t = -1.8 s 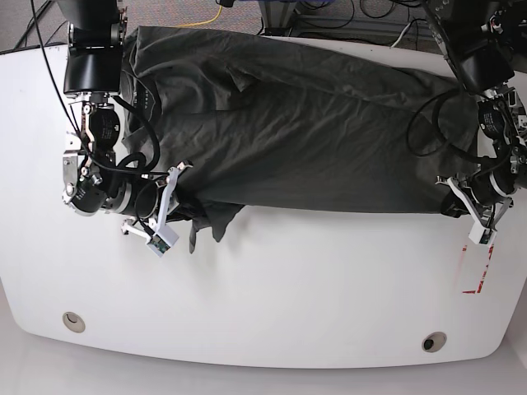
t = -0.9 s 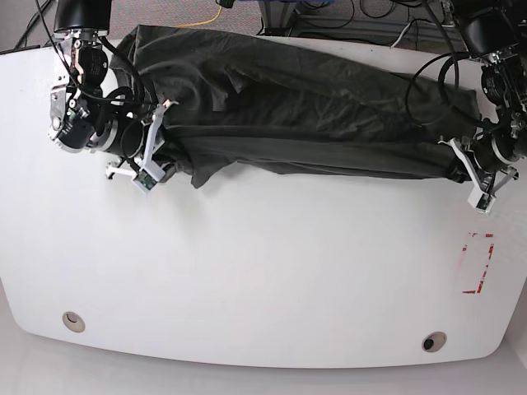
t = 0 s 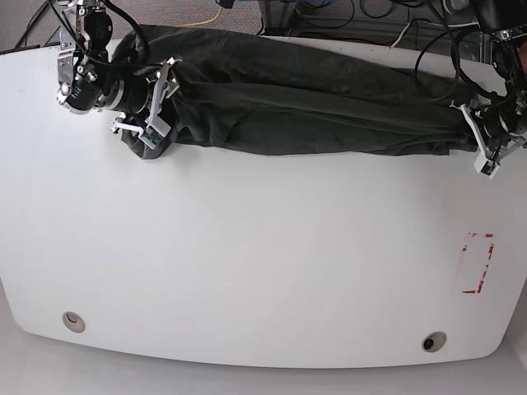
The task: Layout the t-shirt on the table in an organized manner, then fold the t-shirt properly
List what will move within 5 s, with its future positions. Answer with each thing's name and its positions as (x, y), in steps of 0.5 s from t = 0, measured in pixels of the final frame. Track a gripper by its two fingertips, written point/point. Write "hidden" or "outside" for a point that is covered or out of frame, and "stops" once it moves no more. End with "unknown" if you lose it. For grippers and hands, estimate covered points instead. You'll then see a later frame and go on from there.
dark grey t-shirt: (278, 98) (278, 98) (278, 98) (278, 98) (278, 98) (277, 121) (275, 142) (272, 154) stops
robot's left gripper: (468, 145)/(457, 140) (488, 156)/(469, 146) (501, 195)/(480, 186) (451, 161)/(443, 157) (443, 116)/(438, 113) (442, 118)/(437, 115) (427, 148)/(423, 146) stops
robot's right gripper: (195, 100)/(175, 120) (174, 107)/(138, 133) (170, 134)/(139, 156) (208, 115)/(207, 115) (194, 90)/(193, 91) (180, 109)/(178, 110) (163, 155)/(161, 156) (130, 157)/(128, 158) (121, 205)/(118, 207) (144, 200)/(114, 210) (157, 187)/(133, 192)

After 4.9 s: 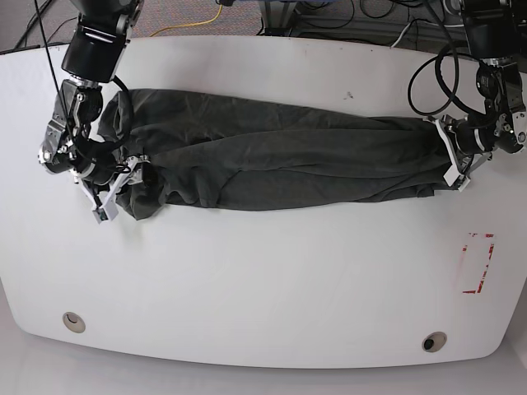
dark grey t-shirt: (270, 154) (270, 154) (269, 153) (269, 150) (268, 144) (268, 143) (268, 143) (268, 143) (270, 143) (279, 140) (280, 140)
robot's left gripper: (430, 149)/(425, 147) (429, 149)/(425, 147) (430, 148)/(426, 146) (431, 148)/(427, 146) (434, 146)/(430, 144) (434, 146)/(430, 144) (434, 146)/(430, 144) (434, 146)/(430, 144) (435, 147)/(431, 144) (469, 184)/(456, 177) (506, 170)/(486, 169)
robot's right gripper: (154, 187)/(129, 192) (146, 192)/(144, 192) (126, 181)/(123, 182) (126, 150)/(124, 150) (110, 134)/(86, 135) (110, 159)/(75, 166) (150, 173)/(145, 174) (133, 155)/(129, 155) (125, 163)/(120, 163) (140, 177)/(135, 179) (176, 160)/(171, 163)

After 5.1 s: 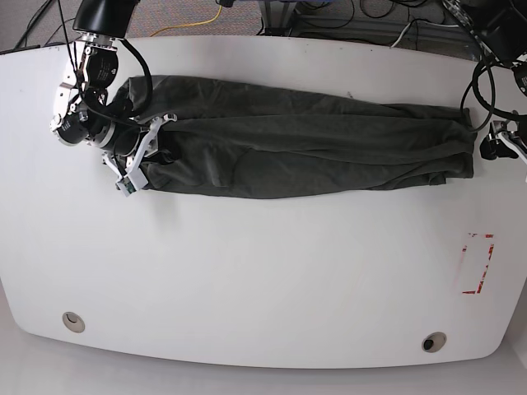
dark grey t-shirt: (280, 140) (280, 140) (282, 142) (282, 142) (282, 142) (282, 142) (282, 141) (284, 139) (269, 143) (250, 143) (241, 143)
robot's left gripper: (506, 160)/(486, 161) (514, 161)/(499, 166) (500, 175)/(485, 179) (475, 159)/(458, 160) (481, 147)/(465, 148) (457, 154)/(441, 154) (447, 149)/(439, 148) (443, 145)/(440, 144) (399, 172)/(395, 169) (327, 177)/(324, 174) (294, 171)/(291, 167)
robot's right gripper: (178, 161)/(173, 163) (178, 149)/(173, 150) stops

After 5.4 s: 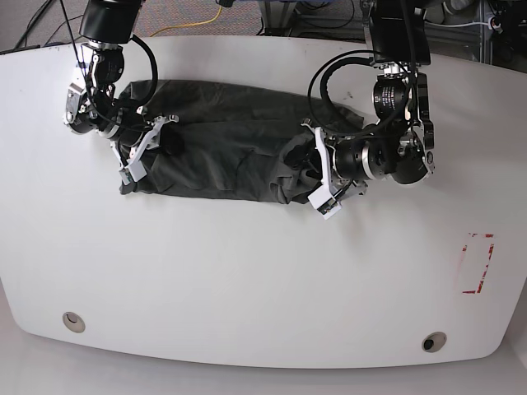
dark grey t-shirt: (240, 142) (239, 142) (237, 142) (236, 142) (233, 142) (229, 142) (226, 142) (227, 142) (235, 142) (248, 142) (262, 142)
robot's left gripper: (289, 171)/(285, 168) (266, 177)/(252, 162) (323, 206)/(308, 193) (363, 199)/(347, 186) (347, 171)/(343, 167) (331, 164)/(327, 160) (333, 163)/(330, 160) (344, 159)/(341, 156) (354, 158)/(351, 154) (379, 160)/(375, 157) (379, 160)/(376, 157)
robot's right gripper: (179, 150)/(175, 151) (179, 150)/(175, 151) (180, 150)/(175, 151) (180, 152)/(175, 153) (180, 152)/(176, 154) (183, 156)/(176, 158) (164, 189)/(122, 199) (128, 183)/(96, 179) (113, 174)/(89, 165) (131, 162)/(108, 153) (175, 164)/(153, 159)

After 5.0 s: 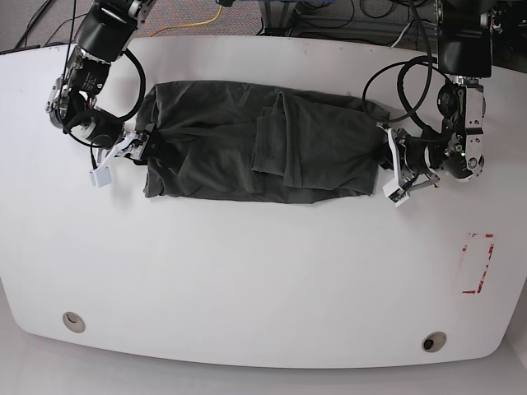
dark grey t-shirt: (262, 142) (265, 142) (265, 142) (266, 140) (281, 147) (301, 150) (318, 149) (318, 151) (316, 152) (312, 149) (311, 149)
robot's left gripper: (379, 160)/(376, 157) (379, 160)/(376, 157) (379, 159)/(376, 156) (378, 159)/(375, 156) (374, 160)/(370, 157) (369, 160)/(365, 157) (367, 161)/(363, 158) (365, 160)/(362, 157) (362, 160)/(358, 157) stops
robot's right gripper: (175, 164)/(153, 159) (199, 164)/(178, 160) (195, 152)/(188, 152) (186, 153)/(185, 153) (217, 167)/(215, 167) (277, 173)/(275, 175) (329, 169)/(326, 170) (342, 168)/(315, 186) (376, 154)/(350, 179) (362, 174)/(338, 204) (289, 191)/(262, 218)

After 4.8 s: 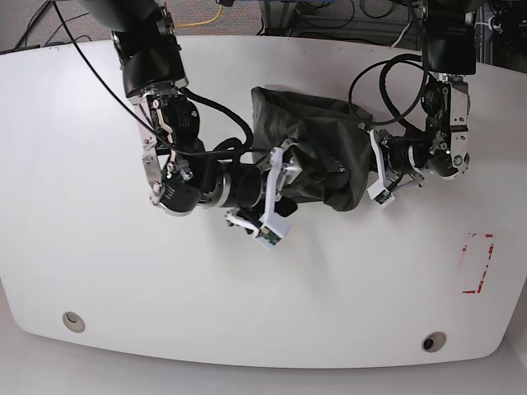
dark grey t-shirt: (311, 149) (311, 149) (310, 149) (311, 149) (311, 148) (311, 148) (316, 147) (319, 148) (340, 157) (352, 159) (354, 156)
robot's left gripper: (360, 160)/(356, 157) (359, 160)/(356, 157) (359, 160)/(356, 157) (359, 160)/(356, 157) (359, 160)/(356, 157) (359, 160)/(355, 157) (359, 160)/(355, 157) (362, 164)/(359, 162) (390, 174)/(386, 172) (409, 197)/(388, 184) (434, 226)/(411, 212)
robot's right gripper: (314, 182)/(288, 208) (272, 188)/(248, 213) (290, 163)/(270, 189) (293, 156)/(274, 180) (294, 160)/(287, 168) (330, 153)/(328, 155) (385, 136)/(376, 146) (396, 129)/(375, 156) (351, 148)/(331, 176) (344, 151)/(323, 178) (338, 150)/(317, 177)

